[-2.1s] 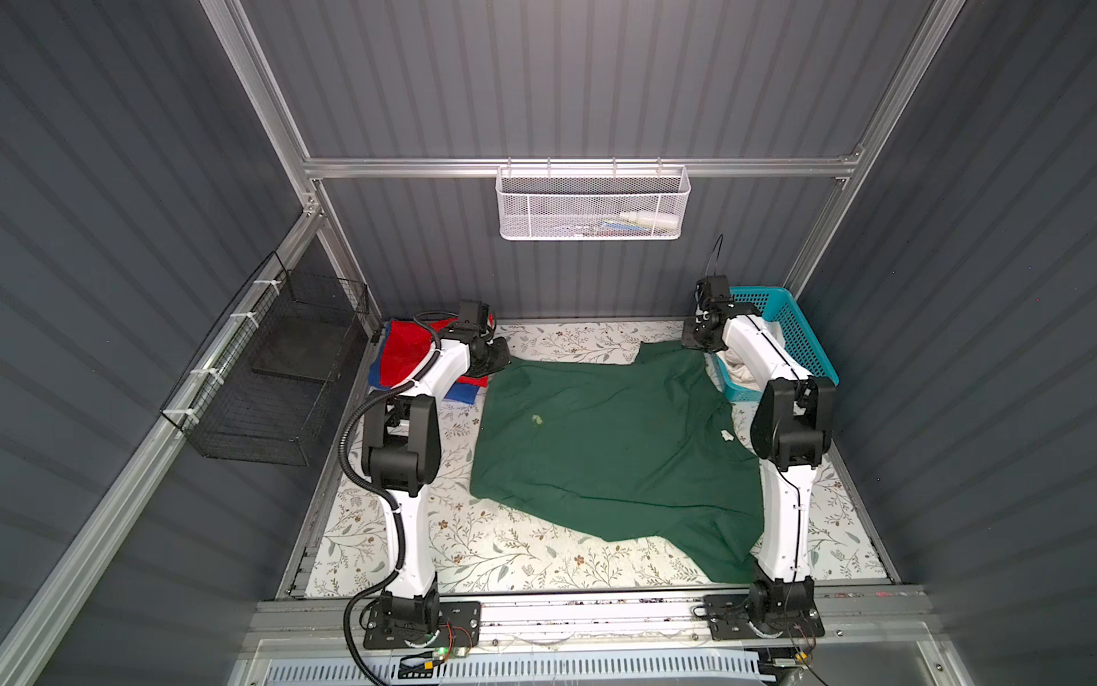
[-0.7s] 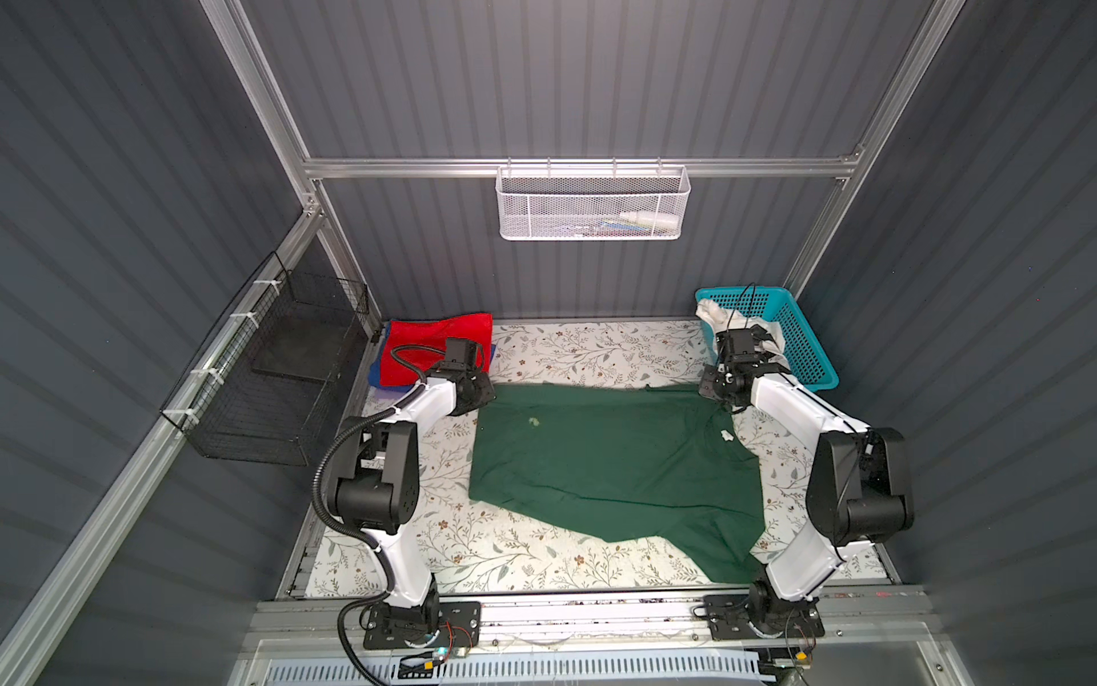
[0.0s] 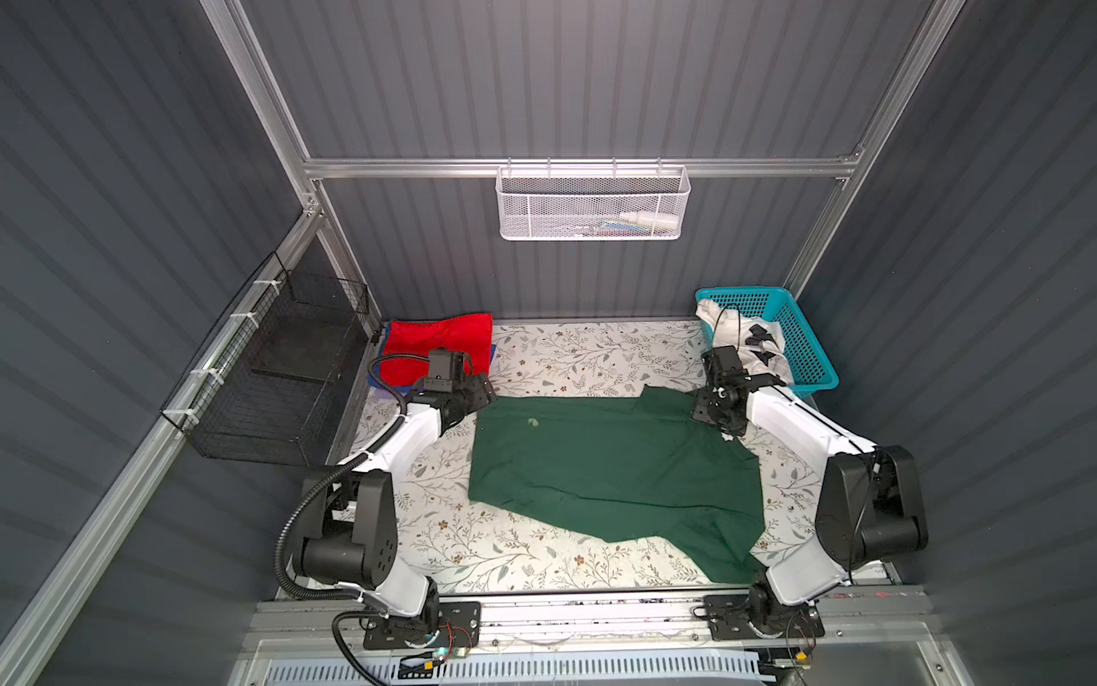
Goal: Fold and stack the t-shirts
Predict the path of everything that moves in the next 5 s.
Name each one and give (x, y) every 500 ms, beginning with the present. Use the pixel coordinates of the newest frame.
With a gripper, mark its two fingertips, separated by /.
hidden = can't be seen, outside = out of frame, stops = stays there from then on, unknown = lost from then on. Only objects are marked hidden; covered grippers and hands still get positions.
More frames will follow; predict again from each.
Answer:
left gripper: (490, 382)/(492, 401) (506, 370)/(516, 393) (509, 374)/(519, 396) (512, 378)/(522, 400) (513, 380)/(523, 402) (514, 382)/(524, 404) (514, 385)/(523, 407) (513, 385)/(523, 407) (513, 385)/(523, 408) (506, 392)/(515, 415) (501, 397)/(507, 421)
right gripper: (696, 412)/(704, 422) (650, 376)/(662, 384) (647, 381)/(659, 388) (644, 387)/(657, 392) (651, 405)/(665, 411) (655, 438)/(671, 446) (663, 445)/(677, 453) (665, 425)/(678, 431) (670, 424)/(684, 428) (683, 444)/(698, 450) (692, 459)/(707, 469)

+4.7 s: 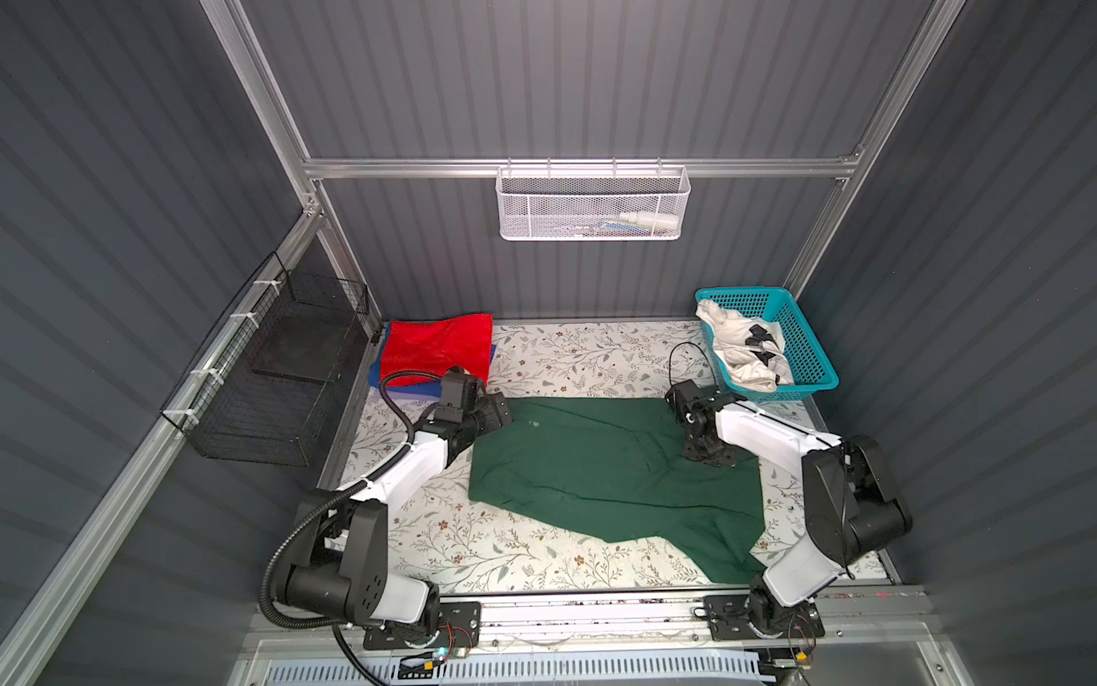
left gripper: (502, 396)/(509, 420) (501, 398)/(506, 422) (506, 385)/(510, 409) (513, 370)/(514, 394) (507, 376)/(505, 396) (508, 386)/(502, 401) (508, 395)/(500, 407) stops
right gripper: (689, 454)/(704, 461) (694, 462)/(709, 473) (689, 444)/(693, 462) (682, 422)/(674, 448) (680, 427)/(672, 453) stops

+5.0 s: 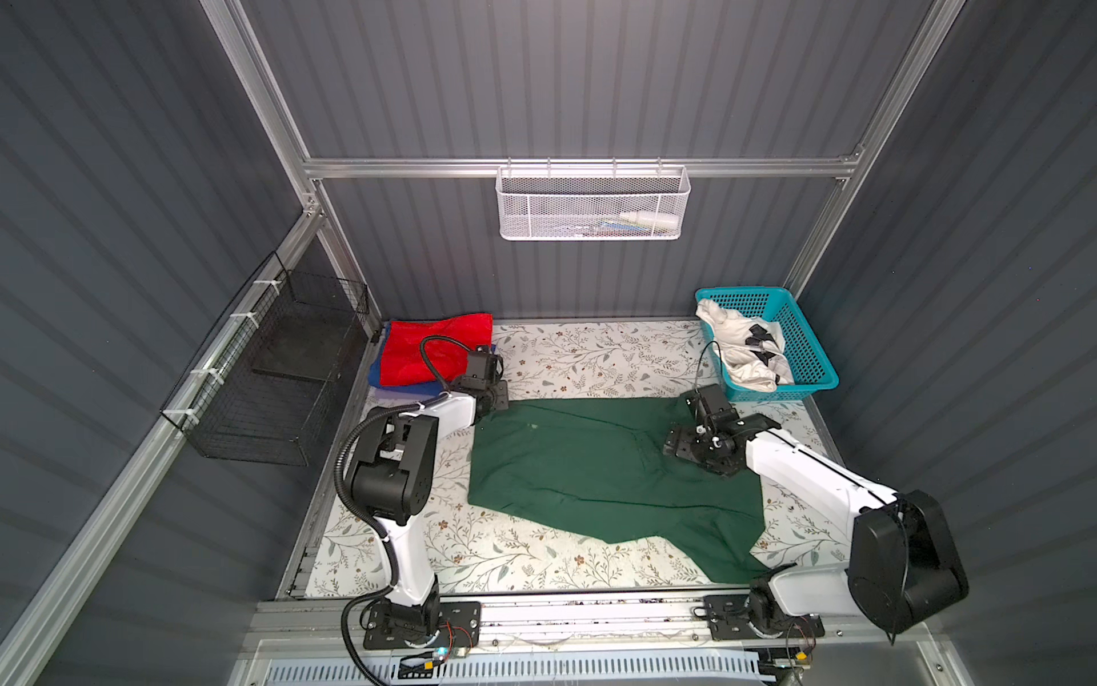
left gripper: (507, 398)/(500, 410) (500, 408)/(498, 426) (495, 416)/(495, 437) (490, 420)/(490, 442) (478, 434)/(480, 453) (480, 446)/(482, 463) (481, 480)/(483, 497) (489, 490)/(488, 506) (494, 490)/(491, 505) (495, 480)/(493, 493) (499, 460)/(496, 475)
right gripper: (674, 430)/(665, 453) (672, 426)/(665, 447) (678, 424)/(671, 445) (687, 427)/(680, 446) (692, 424)/(686, 442) (711, 427)/(703, 448) (714, 465)/(703, 487) (708, 501)/(698, 523) (704, 517)/(698, 540) stops

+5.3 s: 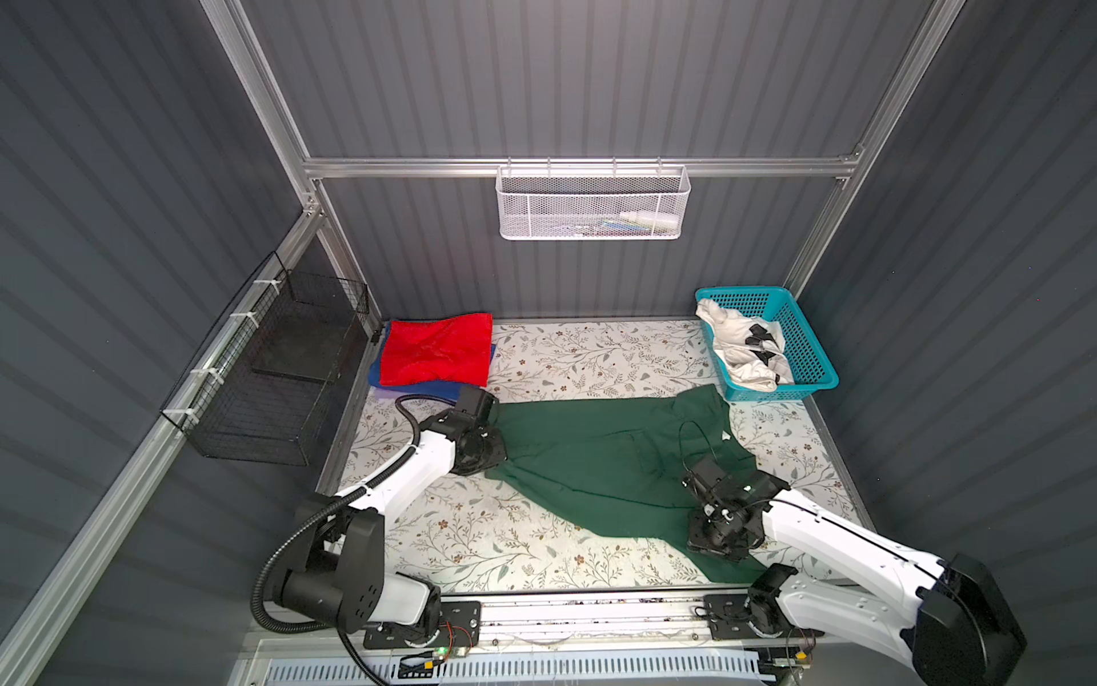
dark green t-shirt: (636, 468) (638, 463) (635, 464) (627, 462) (617, 459) (613, 455) stops
left gripper: (502, 451)/(497, 465) (497, 427)/(490, 439) (494, 440)/(489, 452) (490, 454)/(484, 467) (486, 469)/(479, 482) (486, 461)/(481, 474) (490, 434)/(494, 458) (488, 483)/(485, 500) (490, 496)/(484, 510) (491, 487)/(483, 501) (492, 477)/(483, 491)
right gripper: (696, 528)/(692, 547) (675, 535)/(680, 551) (688, 532)/(688, 548) (685, 517)/(688, 530) (677, 499)/(686, 508) (671, 471)/(683, 478) (672, 442)/(674, 460) (674, 489)/(679, 506) (670, 508)/(675, 524) (669, 502)/(675, 516) (681, 490)/(685, 503)

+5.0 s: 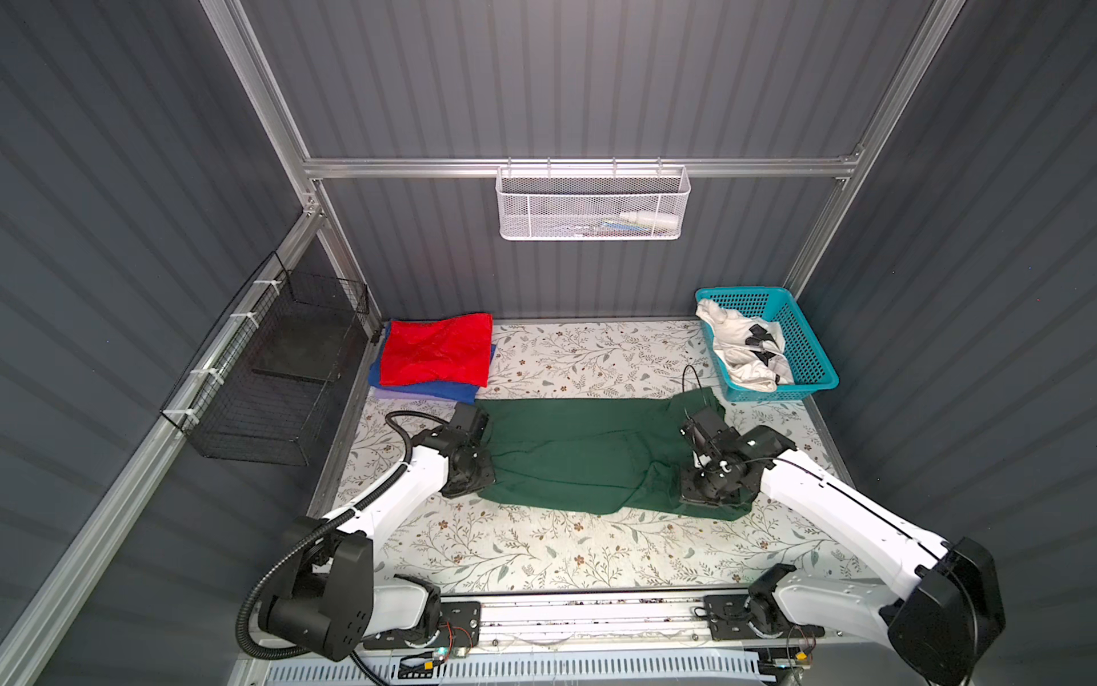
left gripper: (492, 477)/(483, 490) (490, 463)/(482, 475) (485, 465)/(477, 478) (479, 466)/(472, 481) (478, 470)/(471, 485) (480, 477)/(473, 491) (483, 468)/(478, 483) (487, 415)/(490, 437) (526, 465)/(521, 482) (560, 504)/(549, 517) (571, 519)/(562, 533)
right gripper: (682, 489)/(686, 502) (703, 459)/(708, 472) (705, 442)/(712, 453) (710, 433)/(718, 444) (716, 430)/(723, 442) (714, 425)/(721, 437) (712, 419)/(718, 431) (706, 410)/(713, 422) stops

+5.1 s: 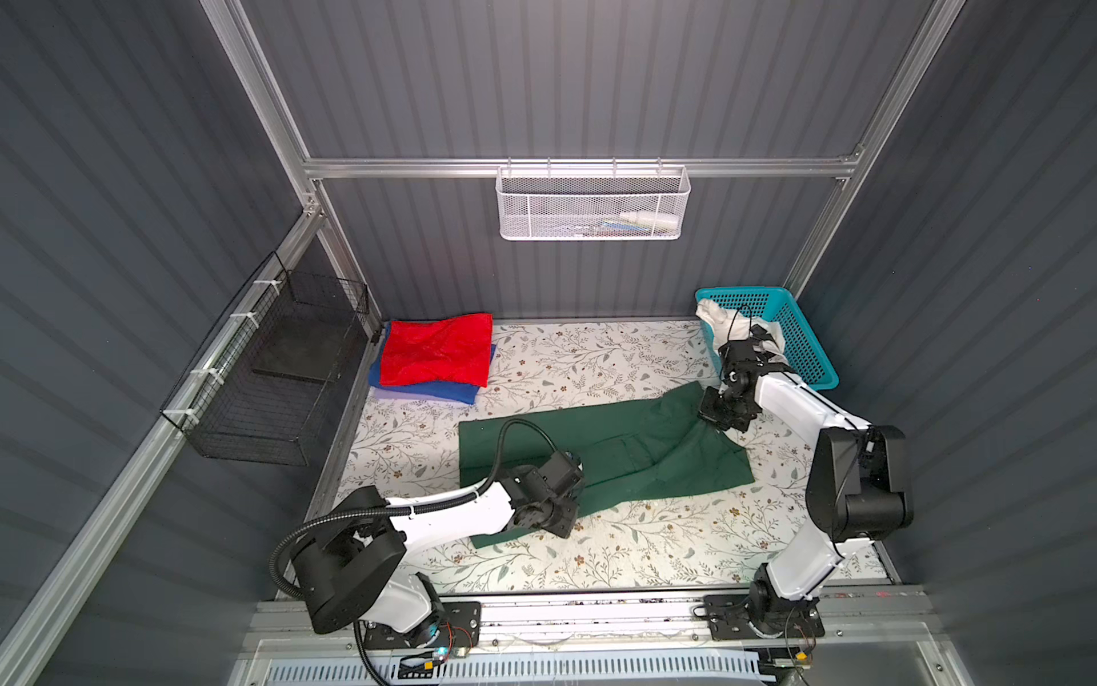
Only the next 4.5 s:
left gripper: (573, 521)/(564, 535) (574, 521)/(566, 535) (581, 521)/(572, 534) (588, 521)/(579, 533) (586, 530)/(576, 543) (585, 527)/(575, 540) (577, 504)/(568, 517) (575, 480)/(567, 492) (566, 462)/(558, 472) (559, 449)/(550, 458)
right gripper: (699, 412)/(708, 424) (701, 412)/(710, 424) (701, 419)/(702, 435) (701, 427)/(694, 446) (700, 430)/(693, 449) (702, 430)/(694, 449) (695, 446)/(687, 466) (677, 465)/(672, 485) (653, 464)/(652, 485) (638, 461)/(639, 484)

